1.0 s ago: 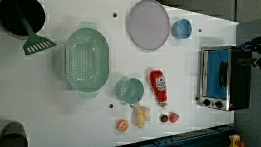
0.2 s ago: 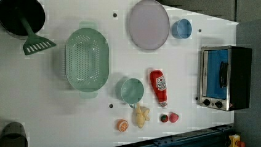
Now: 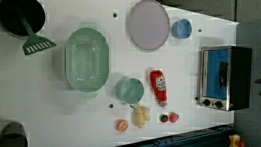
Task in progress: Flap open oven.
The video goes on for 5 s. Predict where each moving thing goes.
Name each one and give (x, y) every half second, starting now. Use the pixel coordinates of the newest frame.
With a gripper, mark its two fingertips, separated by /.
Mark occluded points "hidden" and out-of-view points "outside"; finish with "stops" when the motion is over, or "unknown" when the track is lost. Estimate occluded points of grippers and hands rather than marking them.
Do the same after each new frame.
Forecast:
blue oven door with black handle: (216, 74) (216, 74) (216, 74) (216, 74) (216, 74) (216, 74) (215, 74) (213, 74) (210, 74) (201, 73) (193, 73)
robot gripper: (255, 82)/(254, 81) (244, 93)/(242, 90) (250, 91)/(249, 89) (246, 86)/(245, 84) (239, 83)/(239, 81) (231, 81)/(231, 79) (223, 79)/(223, 77) (216, 78)/(216, 76) (208, 77)/(208, 75) (192, 77)/(192, 75) (180, 78)/(180, 75)

